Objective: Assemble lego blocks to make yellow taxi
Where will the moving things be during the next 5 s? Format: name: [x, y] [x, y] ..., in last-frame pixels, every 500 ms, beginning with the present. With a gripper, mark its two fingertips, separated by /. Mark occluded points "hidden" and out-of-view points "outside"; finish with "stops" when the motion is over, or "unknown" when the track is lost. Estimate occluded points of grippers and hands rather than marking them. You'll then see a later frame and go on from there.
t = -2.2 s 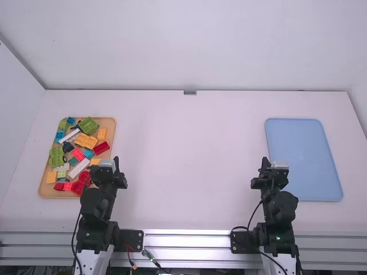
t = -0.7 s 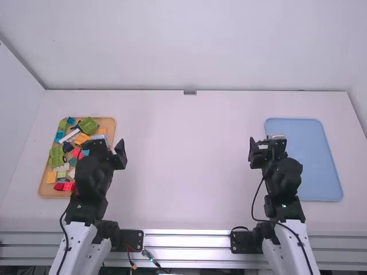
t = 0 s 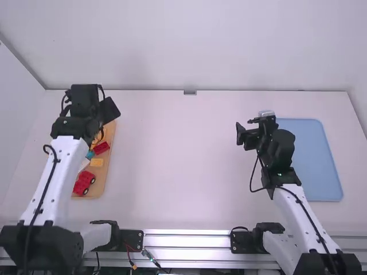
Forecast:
robot's left gripper: [89, 119]/[111, 107] [83, 114]/[104, 98] [74, 131]/[90, 112] [80, 138]/[94, 120] [81, 145]/[92, 128] [83, 148]/[93, 133] [86, 152]/[95, 138] [86, 151]/[95, 139] [83, 149]/[94, 138] [85, 147]/[92, 140] [79, 147]/[87, 138]

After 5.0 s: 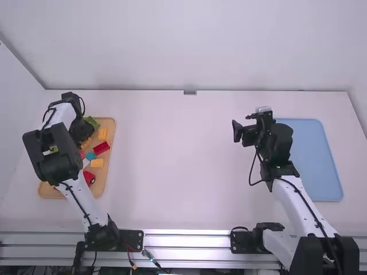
yellow wheeled lego base: [81, 138] [128, 134] [169, 135] [183, 157] [192, 169] stops
robot's left gripper: [79, 147]/[87, 138] [102, 128]/[113, 122] [164, 142]/[172, 151] [189, 159]/[190, 172] [186, 166]/[186, 178] [184, 154]/[186, 176] [144, 124]/[161, 139] [82, 147]/[103, 133] [52, 169]/[68, 148] [26, 174]/[49, 156] [36, 176]/[61, 170]
robot's right gripper: [233, 121]/[257, 116] [228, 122]/[252, 116] [231, 129]/[255, 124] [238, 135]/[265, 129] [237, 133]/[263, 127] [237, 131]/[263, 126] [237, 130]/[262, 124] [229, 129]/[254, 120] [229, 127]/[255, 118] [233, 124]/[259, 115] [234, 122]/[260, 113]

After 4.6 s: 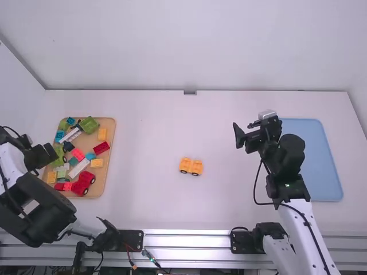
robot's left gripper: [30, 172]/[55, 157] [35, 177]/[60, 172] [33, 174]/[58, 171] [37, 172]/[58, 172] [36, 175]/[55, 173] [43, 176]/[60, 175] [43, 176]/[62, 173] [41, 170]/[58, 167] [44, 176]/[60, 172] [50, 177]/[60, 174] [49, 179]/[59, 176]

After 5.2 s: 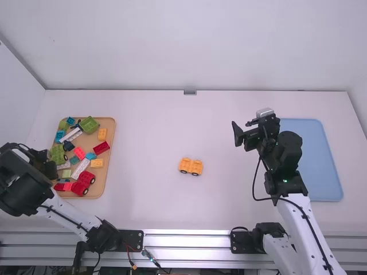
yellow lego brick: hidden hidden hidden hidden hidden [133, 119] [164, 125] [177, 129] stops
robot's left gripper: [50, 179]/[57, 177] [48, 182]/[60, 178] [51, 181]/[58, 179] [51, 179]/[57, 176] [61, 137]/[68, 136] [144, 112]/[149, 116] [173, 122]/[175, 128] [179, 129]/[180, 136] stops
robot's right gripper: [233, 122]/[259, 113] [233, 122]/[259, 113] [233, 122]/[259, 113] [233, 122]/[259, 113] [232, 119]/[258, 111] [213, 122]/[231, 107] [200, 132]/[202, 111] [185, 141]/[181, 121] [181, 137]/[179, 120] [176, 134]/[175, 125] [176, 133]/[175, 122]

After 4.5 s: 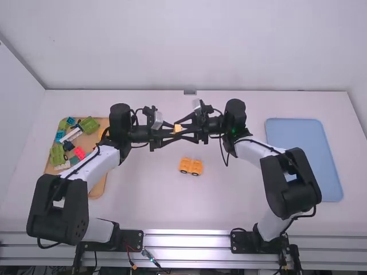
yellow lego brick: [177, 129] [177, 129] [178, 128] [189, 127] [203, 128] hidden hidden [220, 173] [218, 177] [217, 179] hidden
robot's left gripper: [180, 130]/[181, 136] [180, 130]/[181, 137] [180, 129]/[181, 136] [177, 123]/[182, 144] [166, 125]/[178, 141] [162, 116]/[175, 133] [161, 118]/[174, 135] [161, 118]/[175, 135] [161, 119]/[174, 136] [163, 125]/[173, 144] [176, 134]/[177, 157]
robot's right gripper: [176, 134]/[175, 125] [176, 133]/[175, 122] [175, 132]/[174, 125] [177, 124]/[178, 118] [197, 126]/[202, 122] [213, 160]/[215, 153] [219, 168]/[221, 162] [214, 175]/[216, 170] [212, 179]/[218, 161] [203, 159]/[211, 138] [198, 161]/[207, 140]

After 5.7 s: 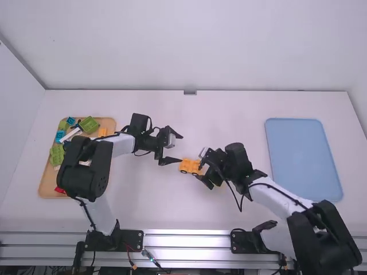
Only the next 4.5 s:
yellow lego brick: hidden [217, 179] [217, 179] [218, 178] [219, 176] [218, 172] [217, 168] [213, 168] [210, 168] [202, 166]
robot's left gripper: [183, 138]/[182, 160] [183, 138]/[182, 160] [183, 138]/[182, 160] [183, 138]/[182, 160] [183, 138]/[182, 160] [182, 145]/[180, 166] [187, 152]/[185, 174] [190, 155]/[188, 177] [192, 156]/[189, 177] [194, 160]/[192, 175]
robot's right gripper: [196, 176]/[207, 156] [208, 177]/[221, 162] [210, 183]/[219, 172] [212, 180]/[218, 174] [214, 178]/[218, 174] [212, 169]/[215, 165] [213, 172]/[214, 167] [210, 172]/[211, 167] [206, 171]/[207, 165] [199, 169]/[200, 164]

